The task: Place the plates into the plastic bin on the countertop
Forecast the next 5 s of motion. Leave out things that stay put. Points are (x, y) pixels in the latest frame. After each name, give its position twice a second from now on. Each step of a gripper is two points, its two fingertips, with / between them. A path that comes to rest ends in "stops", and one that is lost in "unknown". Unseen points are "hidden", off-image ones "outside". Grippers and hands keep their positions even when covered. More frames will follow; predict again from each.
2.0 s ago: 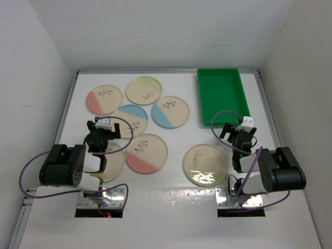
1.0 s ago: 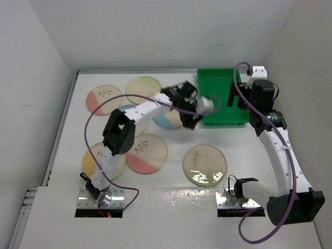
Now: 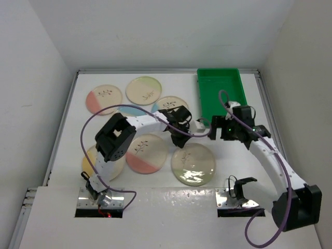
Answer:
green and cream plate: (193, 164) (182, 160) (178, 158) (180, 110) (218, 101) (222, 98) (219, 101) stops
pink and cream plate: (146, 154) (144, 154) (144, 153) (144, 154) (144, 154) (144, 154) (144, 156) (144, 162) (151, 148) (153, 147) (204, 88)
robot's left gripper: (182, 147)/(182, 147) (174, 140)/(174, 140) (173, 136)/(173, 136) (156, 88)/(162, 96) (133, 123)/(138, 130) (126, 137)/(131, 144) (125, 144)/(129, 149) (133, 147)/(133, 147) (142, 130)/(142, 130) (139, 126)/(142, 128) (119, 106)/(126, 110)
robot's right gripper: (209, 135)/(227, 135) (197, 157)/(209, 158) (197, 158)/(197, 158) (201, 108)/(201, 108) (241, 104)/(241, 105) (231, 105)/(233, 108) (221, 101)/(230, 105) (184, 123)/(198, 119) (163, 151)/(171, 148) (168, 143)/(169, 143) (216, 93)/(217, 94)

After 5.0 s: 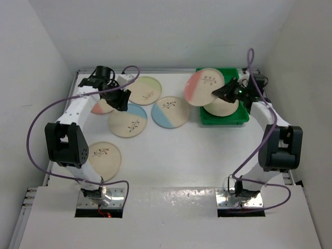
pink and cream plate: (204, 87) (220, 98) stops
yellow and cream plate: (100, 162) (100, 162) (100, 162) (105, 161) (120, 159) (130, 157) (143, 143) (214, 80) (220, 93) (219, 99) (219, 99)
robot's left gripper: (121, 105)/(127, 110) (96, 129)/(106, 133) (90, 140)/(100, 144) (93, 148)/(95, 149) (112, 142)/(112, 142) (126, 137)/(126, 137) (121, 121)/(125, 124) (113, 109)/(120, 112) (111, 115)/(119, 118) (110, 119)/(118, 122) (109, 126)/(118, 128)
robot's right gripper: (213, 93)/(214, 94) (227, 104)/(227, 106) (225, 108)/(229, 114) (222, 105)/(235, 113) (167, 134)/(178, 129) (145, 148)/(149, 147) (153, 142)/(154, 142) (222, 88)/(223, 89) (227, 102)/(228, 103) (223, 110)/(227, 115) (217, 104)/(229, 110)

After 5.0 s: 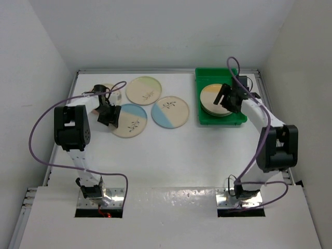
blue and cream plate: (128, 121) (134, 134) (138, 136) (141, 135) (201, 76) (220, 95) (220, 98) stops
pink and cream plate: (103, 99) (103, 99) (103, 99) (103, 99) (103, 99) (103, 99) (104, 100) (107, 103) (118, 131) (124, 137) (135, 141)
robot's left gripper: (109, 125)/(118, 127) (120, 126)/(120, 126) (126, 122)/(126, 122) (124, 122)/(126, 124) (94, 100)/(104, 101) (90, 106)/(100, 105) (87, 111)/(97, 108) (91, 106)/(91, 106) (102, 124)/(105, 126) (114, 125)/(114, 125) (126, 124)/(126, 124)
robot's right gripper: (217, 103)/(229, 109) (175, 113)/(188, 109) (151, 133)/(159, 131) (155, 135)/(156, 135) (217, 86)/(218, 87) (228, 104)/(228, 105) (225, 106)/(229, 113) (221, 99)/(233, 105) (193, 103)/(205, 103) (165, 121)/(176, 118) (149, 134)/(156, 133)

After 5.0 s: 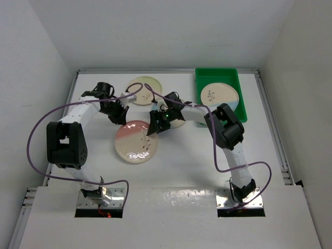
pink and cream plate: (136, 142) (140, 134) (213, 93) (222, 96) stops
green and cream plate: (144, 91) (144, 91) (144, 91) (144, 91) (145, 94) (134, 112) (121, 132) (137, 136) (139, 141) stops
robot's left gripper: (126, 124)/(126, 124) (123, 114)/(127, 117) (119, 95)/(128, 95) (125, 95)/(135, 95) (131, 93)/(131, 93) (117, 110)/(117, 110) (116, 117)/(116, 117) (123, 122)/(123, 122) (125, 125)/(125, 125) (127, 130)/(127, 130) (131, 121)/(131, 121)
robot's right gripper: (149, 134)/(155, 133) (154, 131)/(155, 131) (222, 96)/(223, 97) (231, 105)/(231, 107) (227, 98)/(236, 107) (199, 106)/(214, 107) (163, 119)/(175, 117) (148, 122)/(158, 121) (143, 134)/(149, 134) (153, 129)/(161, 128) (153, 133)/(161, 132)

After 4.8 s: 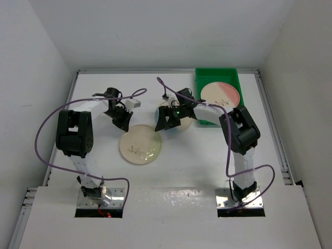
green and cream plate: (140, 144) (136, 142) (189, 93) (207, 88) (219, 95) stops
blue and cream plate: (174, 116) (174, 116) (174, 116) (174, 116) (174, 116) (175, 119) (171, 126) (163, 135) (180, 115) (211, 88) (222, 94)
robot's left gripper: (128, 131)/(128, 131) (129, 123)/(129, 123) (126, 95)/(132, 99) (152, 107)/(160, 112) (154, 109)/(163, 113) (160, 110)/(160, 110) (161, 113)/(161, 113) (159, 117)/(159, 117) (150, 102)/(154, 106) (123, 92)/(128, 94) (124, 94)/(129, 96)
robot's right gripper: (156, 130)/(165, 128) (153, 138)/(154, 138) (188, 98)/(189, 99) (228, 104)/(228, 106) (227, 104)/(231, 110) (217, 108)/(225, 113) (182, 120)/(194, 119) (177, 129)/(179, 129) (178, 121)/(179, 122) (231, 94)/(232, 95) (231, 102)/(233, 105)

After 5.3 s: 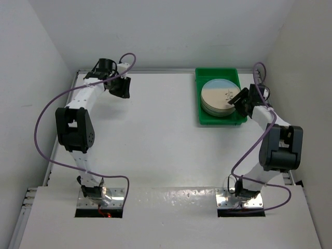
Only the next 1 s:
robot's left gripper: (123, 94)/(129, 97) (118, 94)/(124, 97) (107, 136)/(114, 146)
robot's right gripper: (230, 103)/(237, 111) (235, 107)/(253, 116) (234, 134)/(249, 144)

